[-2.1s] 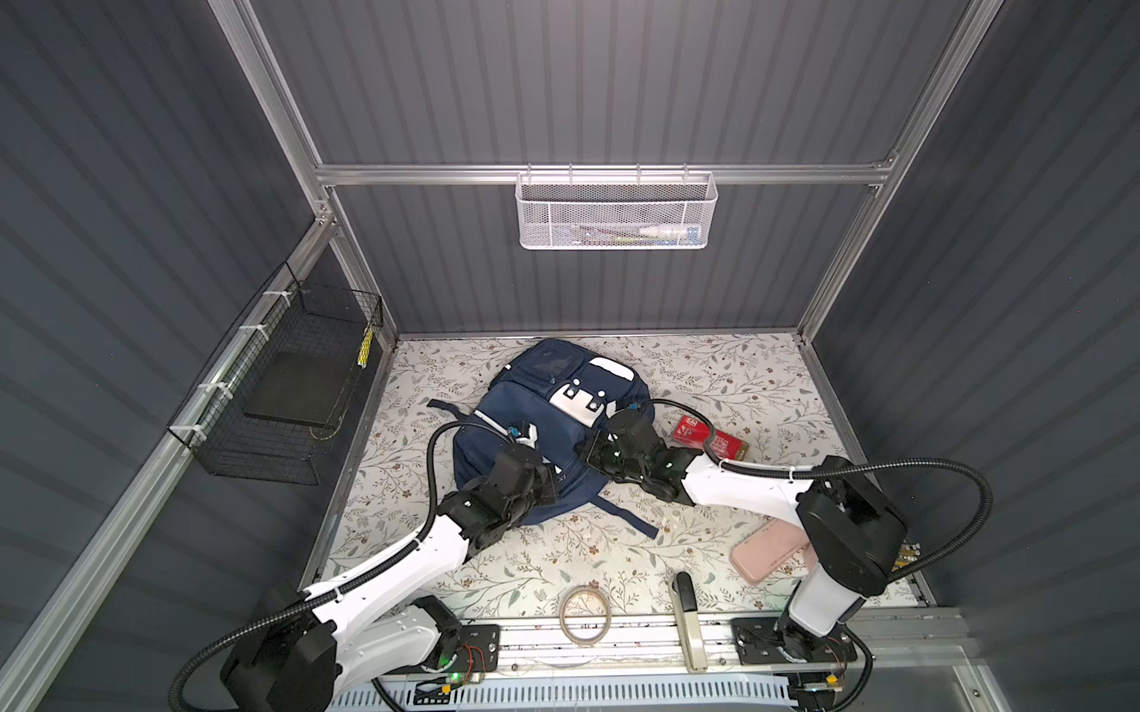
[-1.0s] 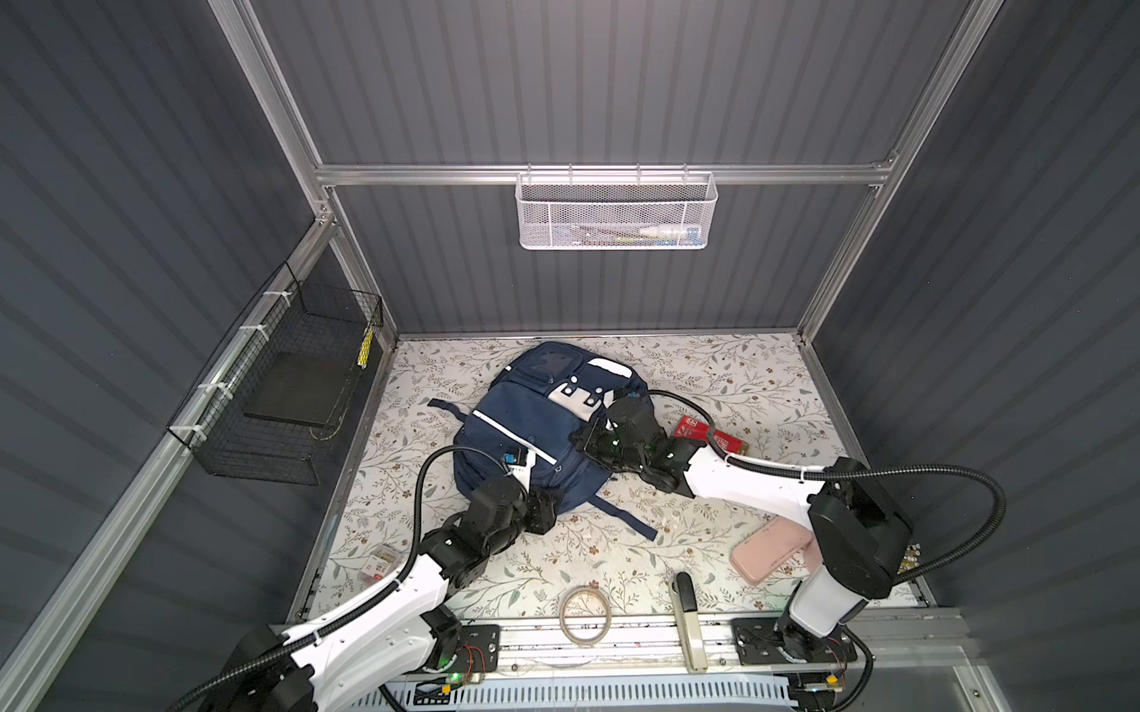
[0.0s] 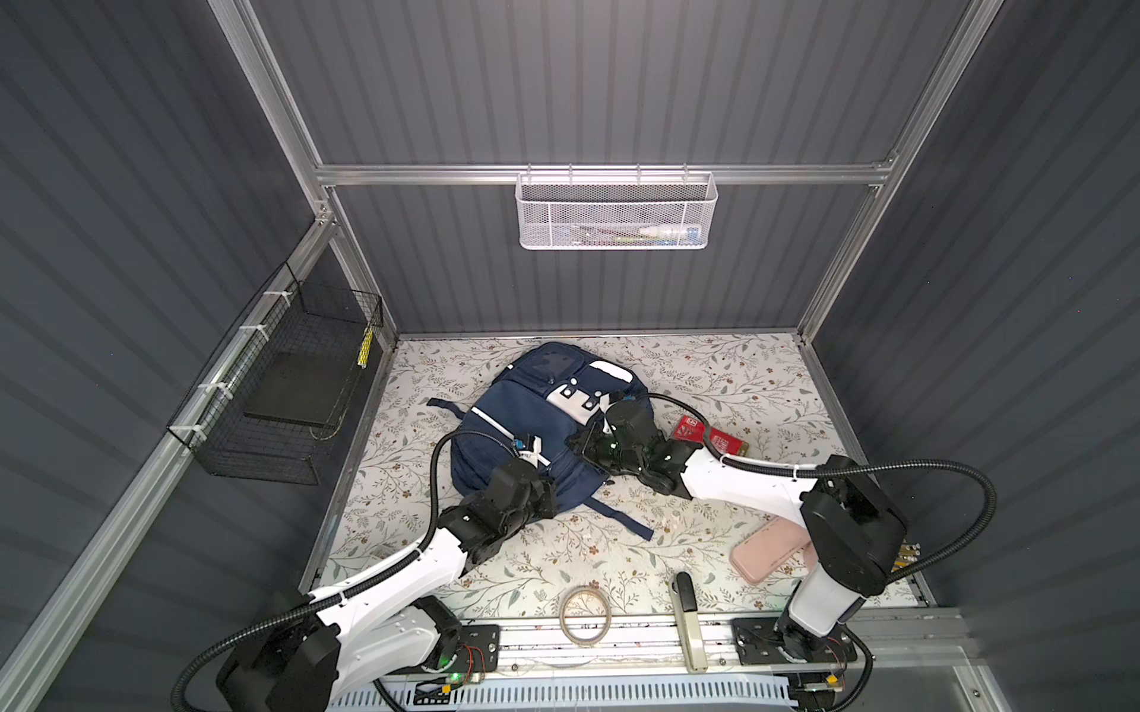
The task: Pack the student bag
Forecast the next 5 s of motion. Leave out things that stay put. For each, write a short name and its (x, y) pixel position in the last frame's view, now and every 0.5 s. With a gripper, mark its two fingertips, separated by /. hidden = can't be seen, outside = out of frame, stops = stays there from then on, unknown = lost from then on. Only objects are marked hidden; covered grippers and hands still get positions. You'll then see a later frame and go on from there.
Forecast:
navy blue backpack: (549, 431) (553, 433) (554, 434) (554, 434) (562, 436) (572, 438) (572, 438) (575, 438) (575, 440) (578, 441) (568, 436)
robot's left gripper: (550, 480)/(551, 480) (550, 486)/(550, 486) (550, 484)/(550, 484) (547, 486)/(547, 486) (539, 479)/(540, 479) (520, 457)/(520, 457) (544, 481)/(544, 481) (545, 480)/(545, 480) (521, 474)/(521, 474) (504, 463)/(504, 463) (539, 491)/(539, 491)
robot's right gripper: (567, 441)/(568, 442) (582, 441)/(604, 446) (580, 467)/(588, 436) (558, 470)/(557, 447) (568, 456)/(568, 454) (586, 456)/(586, 455) (600, 458)/(603, 435) (563, 481)/(567, 455) (577, 473)/(578, 471) (603, 465)/(603, 461) (591, 472)/(595, 446)

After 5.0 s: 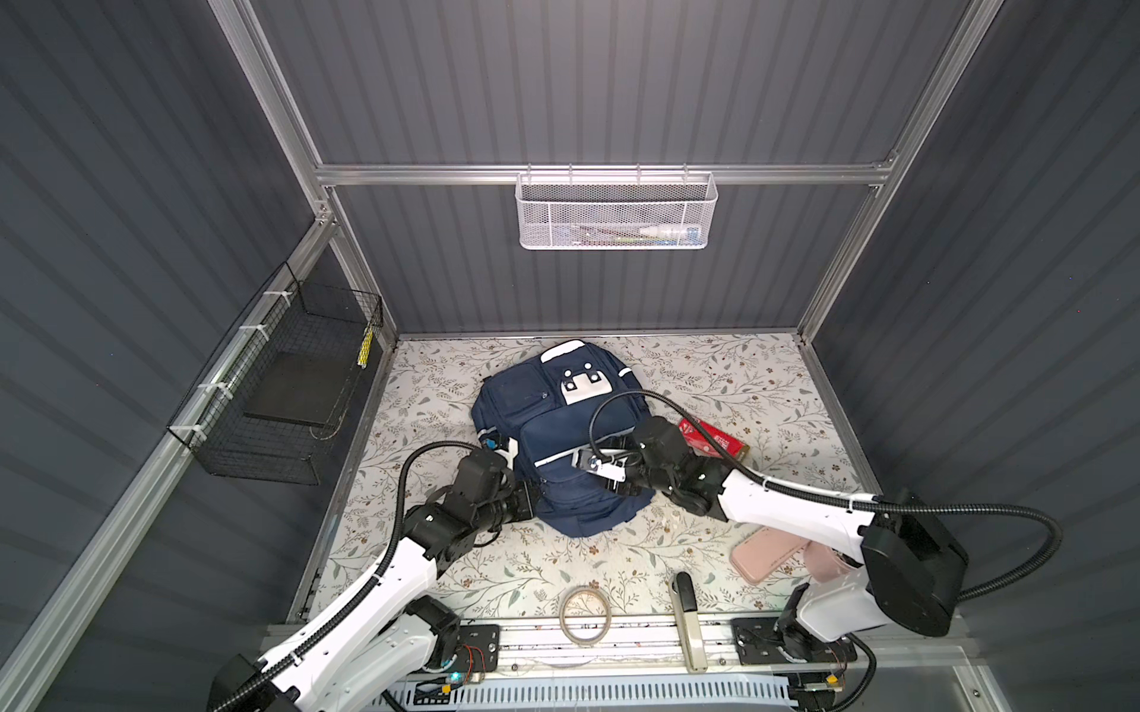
robot's left gripper: (539, 491)/(539, 491) (537, 488)/(537, 488) (519, 453)/(519, 453) (499, 461)/(521, 453) (564, 440)/(603, 459) (627, 432)/(663, 449) (685, 439)/(709, 444) (693, 440)/(715, 443) (696, 439)/(718, 441) stops
robot's right gripper: (591, 472)/(595, 446) (557, 470)/(557, 469) (574, 475)/(574, 473) (580, 479)/(580, 461) (621, 448)/(642, 422) (715, 411)/(748, 417) (720, 425)/(748, 438) (718, 429)/(744, 441) (718, 456)/(744, 472) (721, 435)/(743, 450) (713, 436)/(730, 453)

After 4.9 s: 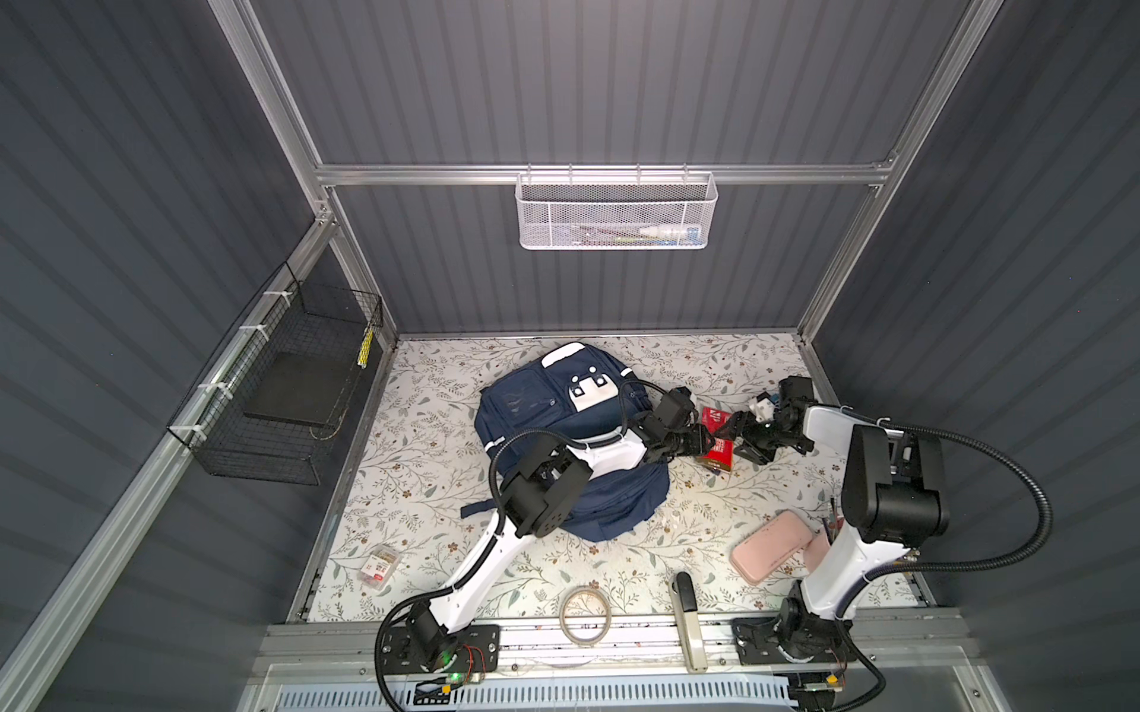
red box: (716, 438) (716, 436) (727, 436) (736, 411) (729, 415) (723, 427) (717, 439) (714, 445) (696, 455) (655, 453) (627, 441)
robot's left gripper: (702, 444)/(715, 443) (714, 443)/(716, 442) (724, 440)/(725, 440) (733, 422)/(733, 421) (723, 426)/(725, 425) (661, 422)/(691, 422) (588, 445)/(619, 473) (592, 457)/(615, 484) (611, 458)/(611, 459) (611, 426)/(612, 426) (621, 417)/(622, 418)
robot's right gripper: (713, 436)/(732, 452) (712, 435)/(729, 453) (733, 429)/(752, 445) (743, 408)/(752, 415) (733, 416)/(733, 417) (721, 428)/(722, 428) (719, 443)/(720, 444) (718, 446)/(719, 446) (699, 458)/(700, 459) (656, 464)/(657, 465) (617, 425)/(618, 427)

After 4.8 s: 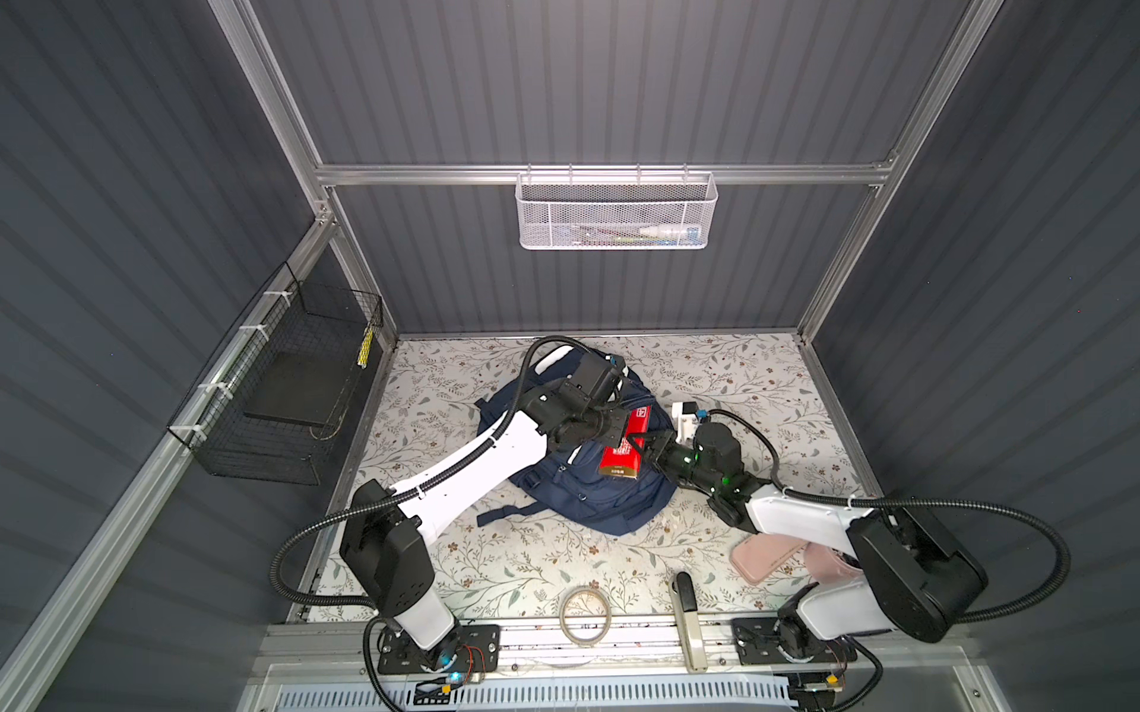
robot's left gripper: (617, 424)/(618, 424) (617, 409)/(618, 409) (621, 419)/(622, 419) (626, 428)/(627, 428) (627, 433)/(630, 433) (587, 430)/(624, 423) (549, 462)/(580, 448) (565, 456)/(571, 453) stops
robot's right gripper: (628, 438)/(629, 439) (596, 414)/(597, 416) (612, 428)/(627, 439) (630, 453)/(635, 454) (610, 431)/(615, 433) (650, 461)/(671, 463) (588, 497)/(618, 488) (561, 480)/(581, 477) (579, 478)/(581, 477) (595, 481)/(596, 480) (639, 467)/(646, 465)

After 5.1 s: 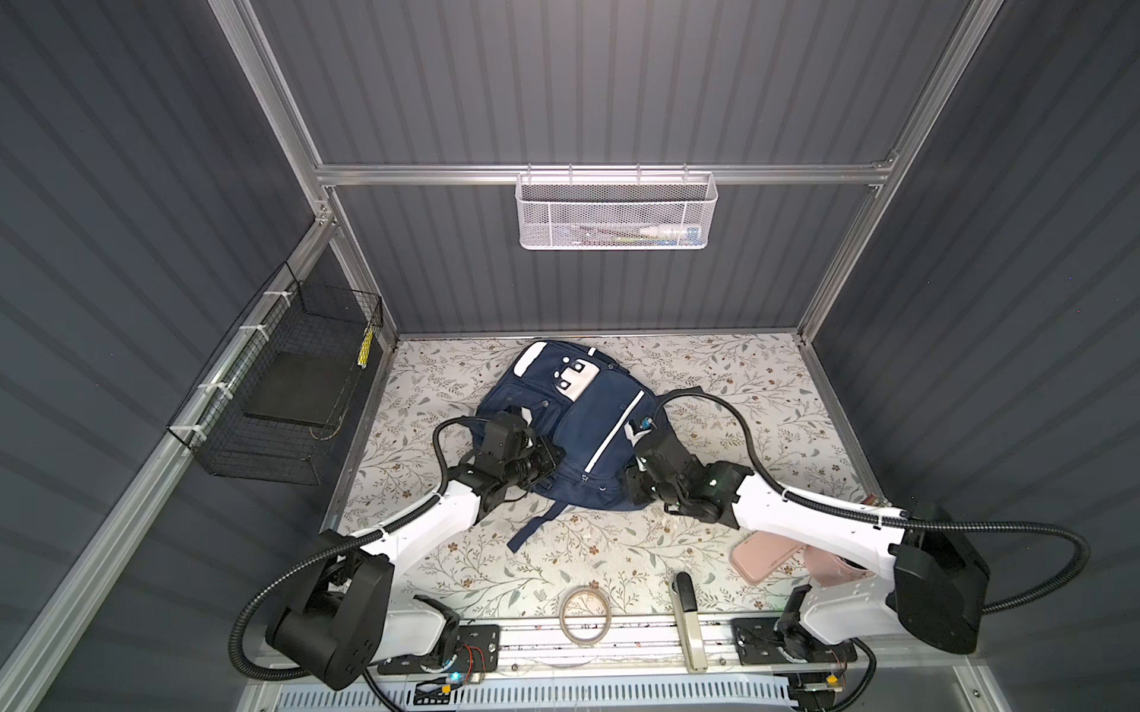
robot's right gripper: (618, 475)/(636, 469) (570, 492)/(592, 485) (586, 484)/(587, 484) (605, 483)/(612, 481) (571, 490)/(593, 483) (581, 480)/(583, 479) (600, 482)/(601, 482) (611, 479)/(612, 478) (622, 480)/(623, 479) (611, 472)/(619, 469) (604, 473)/(616, 467)

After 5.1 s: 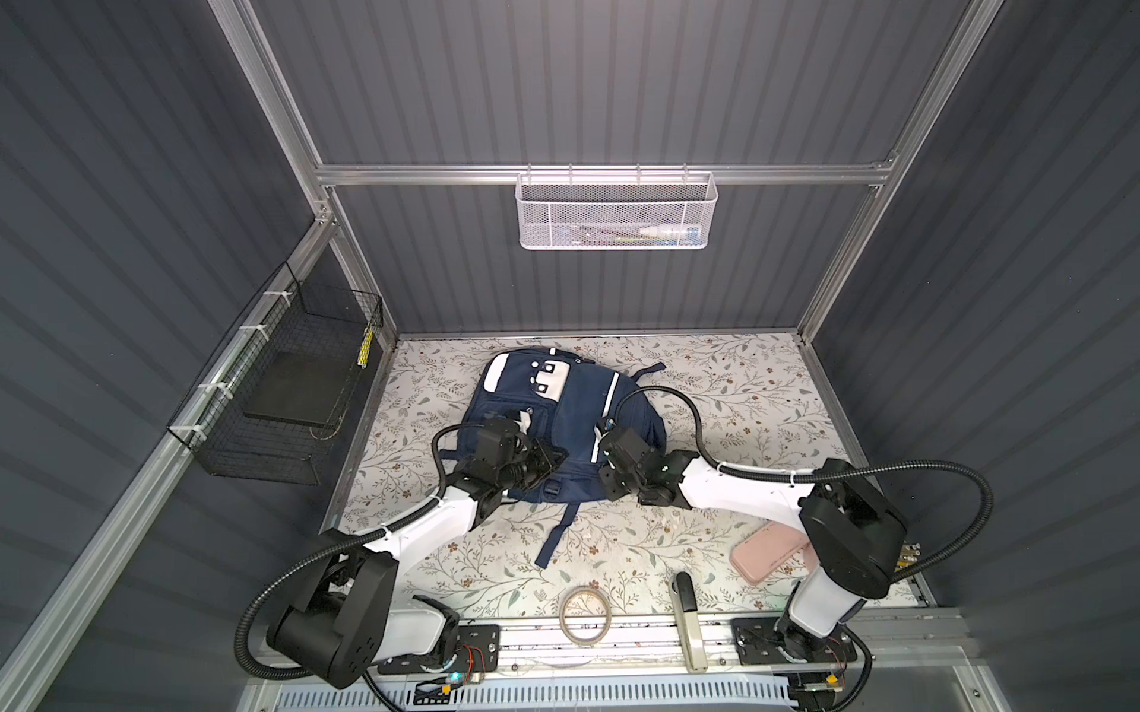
navy blue backpack: (561, 425) (558, 425) (558, 426) (558, 427) (556, 429) (550, 428) (538, 424) stops
robot's left gripper: (568, 455)/(569, 455) (565, 454)/(566, 454) (564, 452)/(565, 452) (571, 452)/(571, 452) (568, 453)/(569, 453) (515, 448)/(526, 438) (520, 478)/(538, 458) (529, 473)/(529, 472) stops
robot's right gripper: (603, 472)/(614, 467) (600, 470)/(604, 468) (612, 467)/(614, 466) (617, 466)/(618, 465) (644, 445)/(645, 445) (601, 481)/(602, 481) (552, 485)/(553, 484) (571, 486)/(572, 485) (643, 437)/(644, 437) (590, 465)/(604, 457) (579, 471)/(592, 462)

